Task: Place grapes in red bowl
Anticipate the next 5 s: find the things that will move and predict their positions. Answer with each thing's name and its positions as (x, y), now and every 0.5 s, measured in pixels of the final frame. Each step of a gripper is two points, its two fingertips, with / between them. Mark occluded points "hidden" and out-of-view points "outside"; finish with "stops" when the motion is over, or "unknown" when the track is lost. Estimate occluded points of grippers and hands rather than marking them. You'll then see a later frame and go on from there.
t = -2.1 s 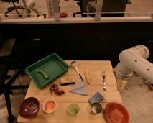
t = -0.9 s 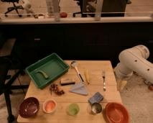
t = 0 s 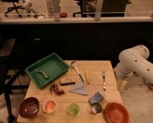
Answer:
robot's right gripper: (118, 89)/(114, 71) (115, 89)/(105, 73) (107, 88)/(91, 79) (102, 88)/(85, 83) (101, 88)/(84, 83) (95, 85)/(78, 82) (84, 83)/(67, 83) (75, 82)/(58, 84) (70, 85)/(53, 88) (61, 88)/(45, 92) (58, 87)/(42, 93)

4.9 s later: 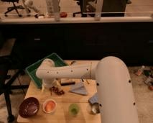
bunch of dark red grapes: (57, 89) (57, 89) (57, 90) (58, 90) (59, 89) (60, 86) (64, 81) (69, 76) (71, 76) (74, 78) (78, 81)
robot's right gripper: (58, 87)/(42, 94) (62, 86)/(47, 91) (64, 88)/(49, 93) (62, 90)/(52, 93) (58, 90)/(56, 91) (57, 87)/(57, 88) (59, 82)/(58, 82) (69, 75)/(68, 75) (70, 74)/(69, 75) (70, 75)/(69, 75) (76, 78)/(75, 78)

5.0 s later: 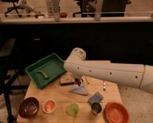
bunch of dark red grapes: (78, 81) (84, 83) (90, 87) (95, 90) (100, 93) (102, 98) (105, 102) (108, 105) (112, 108) (115, 108) (116, 108)
robot's right gripper: (76, 78)/(75, 78) (83, 80)/(82, 79) (89, 83)/(88, 83) (95, 86)/(94, 86) (100, 89)/(99, 88) (104, 94)/(103, 93) (106, 98)/(105, 97) (108, 101)/(107, 100) (111, 104)/(110, 103) (116, 104)/(115, 103) (116, 104)/(115, 103)

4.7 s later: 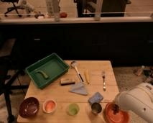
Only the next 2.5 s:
bunch of dark red grapes: (115, 108) (117, 108) (118, 108) (119, 109) stops
robot's right gripper: (116, 104)/(115, 103) (116, 104)/(115, 103) (119, 104)/(118, 103) (119, 105)/(118, 104) (121, 107)/(117, 102) (127, 114)/(112, 96)

